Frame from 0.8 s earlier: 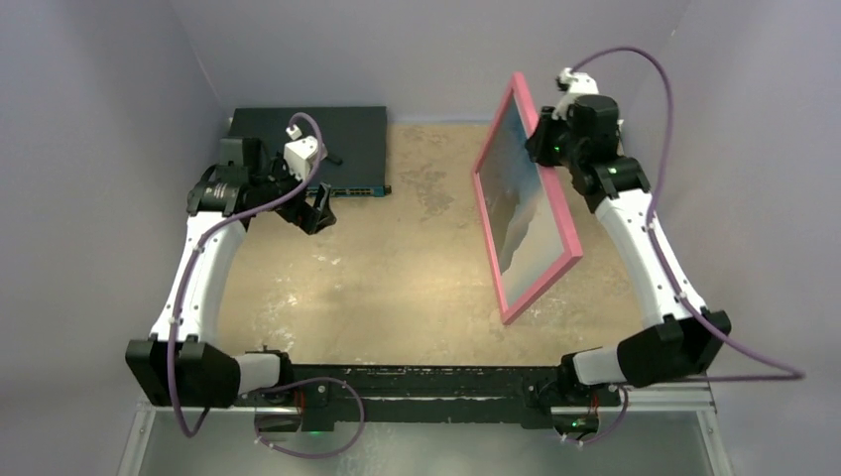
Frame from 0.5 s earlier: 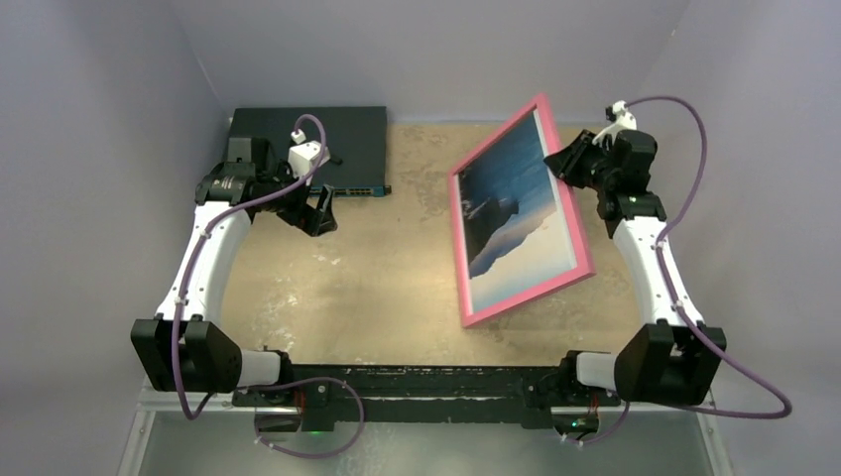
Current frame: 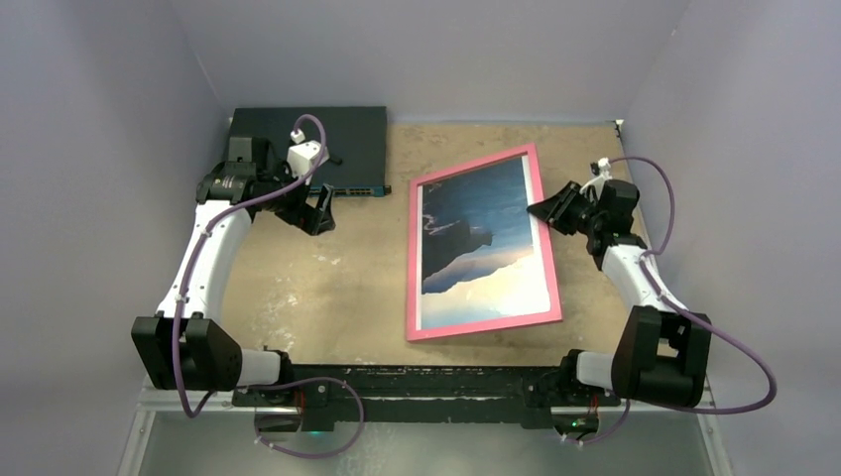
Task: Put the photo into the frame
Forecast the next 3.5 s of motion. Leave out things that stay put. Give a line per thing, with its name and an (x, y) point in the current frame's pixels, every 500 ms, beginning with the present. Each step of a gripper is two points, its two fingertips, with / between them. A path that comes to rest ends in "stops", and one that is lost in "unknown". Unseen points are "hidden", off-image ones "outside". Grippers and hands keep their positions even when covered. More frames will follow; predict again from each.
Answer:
pink picture frame with photo: (477, 245) (472, 255) (473, 264) stops
robot's left gripper: (306, 207)/(335, 225) (303, 217)/(333, 234) (296, 221)/(327, 235) (280, 237)/(317, 239) (286, 230)/(321, 229) (287, 227)/(322, 230) stops
robot's right gripper: (529, 209)/(534, 212) (525, 225)/(533, 230) (528, 223)/(553, 237) (568, 201)/(598, 220) (583, 216)/(617, 233) (557, 215)/(592, 226) (544, 200)/(581, 206) (545, 199)/(582, 205)

